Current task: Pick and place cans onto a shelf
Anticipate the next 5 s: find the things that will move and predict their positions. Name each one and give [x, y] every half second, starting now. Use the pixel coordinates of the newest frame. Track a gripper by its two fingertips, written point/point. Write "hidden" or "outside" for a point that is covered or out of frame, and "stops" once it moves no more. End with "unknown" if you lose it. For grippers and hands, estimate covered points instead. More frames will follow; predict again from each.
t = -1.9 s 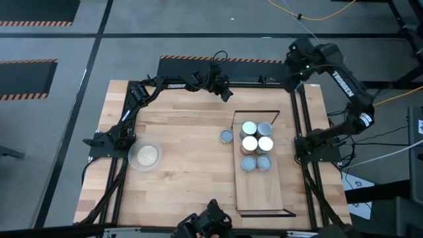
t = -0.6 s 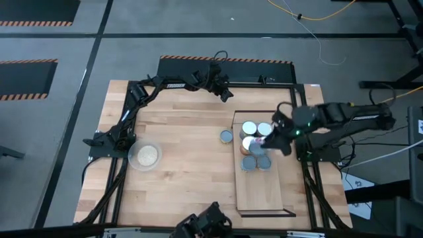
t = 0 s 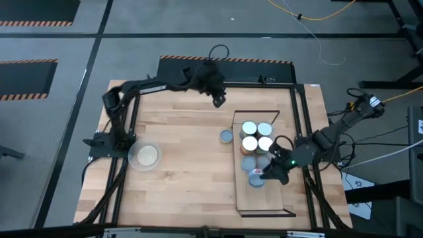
short blue-topped can with pink label: [256, 178] [256, 182] [255, 185] [254, 188] [255, 189] [256, 190] [256, 190] [256, 190] [254, 195] [251, 203] [248, 213]
robot's left gripper: [225, 91]/[226, 94] [229, 131]/[230, 135] [235, 156]/[235, 160] [242, 173]/[242, 177] stops
robot's right gripper: [260, 177]/[261, 174] [259, 182]/[260, 178] [258, 185]/[259, 181] [257, 188]/[258, 184] [257, 189]/[259, 184] [261, 193]/[262, 188] [259, 192]/[260, 187] [259, 193]/[259, 187] [259, 192]/[259, 187] [258, 190]/[259, 184] [260, 187]/[261, 181]

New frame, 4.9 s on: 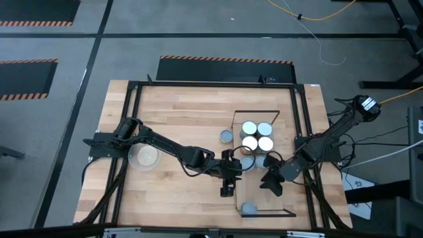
short blue-topped can with pink label: [249, 209] [247, 229] stops
robot's left gripper: [242, 174]/[242, 179] [241, 174]/[241, 179] [241, 175]/[241, 179] [242, 172]/[242, 177] [228, 170]/[228, 175] [222, 181]/[222, 186] stops
robot's right gripper: [260, 187]/[261, 181] [259, 188]/[260, 182] [259, 192]/[259, 186] [266, 189]/[262, 182] [276, 209]/[267, 199] outside outside outside outside outside outside/[252, 237]

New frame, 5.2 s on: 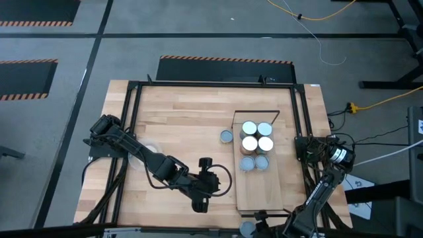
short blue-topped can with pink label: [247, 229] [247, 229] [247, 229] [247, 229] [248, 229] [251, 227] hidden hidden hidden [271, 214] [273, 191]
robot's right gripper: outside/[251, 234] outside/[252, 233] outside/[251, 231] [253, 237]/[250, 229] [252, 235]/[251, 231] [252, 235]/[252, 235] outside outside outside [281, 225]/[280, 225] [280, 202]/[279, 201]

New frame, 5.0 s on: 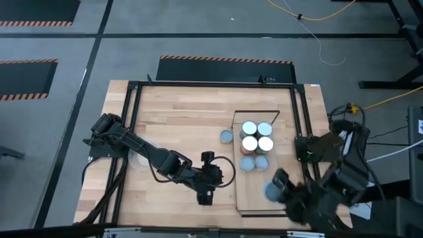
short blue-topped can with pink label: [273, 191] [272, 186] [269, 186] [267, 180] stops
robot's left gripper: [224, 178]/[224, 182] [226, 171]/[226, 176] [227, 168]/[227, 173] [227, 167]/[227, 172] [228, 164]/[228, 169] [228, 164]/[228, 169] [228, 162]/[229, 166] [230, 151]/[231, 155] [231, 134]/[233, 137] [230, 137]/[231, 140] [229, 140]/[230, 143]
robot's right gripper: [280, 202]/[279, 201] [278, 195]/[278, 194] [274, 193]/[273, 193] [272, 187]/[271, 187] [272, 188]/[270, 186] [273, 189]/[271, 187] [274, 190]/[270, 186] [277, 194]/[273, 190] [277, 199]/[273, 195] stops

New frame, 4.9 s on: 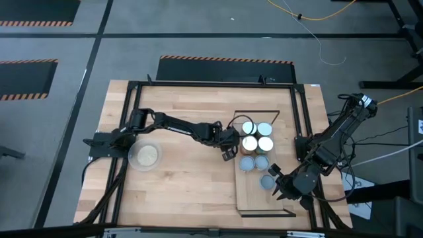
robot's left gripper: [229, 140]/[230, 143] [227, 141]/[229, 144] [226, 142]/[226, 143] [223, 150]/[223, 150] [223, 168]/[223, 168] [229, 183]/[229, 183] [240, 191]/[240, 192] [242, 194]/[242, 194] [243, 194]/[243, 194] [243, 191]/[243, 191] [244, 188]/[243, 190]
robot's right gripper: [277, 199]/[273, 195] [277, 200]/[273, 196] [277, 200]/[273, 195] [277, 200]/[273, 195] [277, 199]/[273, 195] [270, 194]/[267, 190] [264, 191]/[261, 186] [257, 188]/[254, 183] [250, 190]/[248, 185] stops

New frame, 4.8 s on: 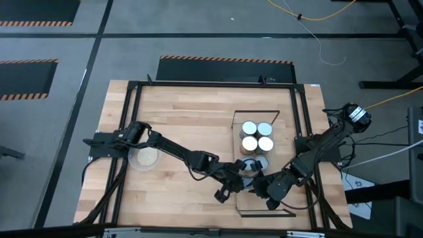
robot's left gripper: [244, 188]/[244, 189] [244, 188]/[243, 190] [244, 188]/[243, 189] [242, 187]/[242, 188] [229, 182]/[229, 182] [232, 185]/[232, 185] [235, 188]/[235, 188] [237, 189]/[237, 189] [238, 189]/[238, 190] [239, 185]/[239, 185] [242, 180]/[242, 180]
robot's right gripper: [249, 191]/[247, 186] [249, 191]/[247, 186] [249, 192]/[247, 187] [252, 197]/[249, 192] [250, 196]/[248, 191] [249, 197]/[246, 192] [249, 196]/[246, 192] [252, 194]/[249, 190] [254, 192]/[251, 188] [252, 199]/[250, 195] [254, 200]/[251, 196]

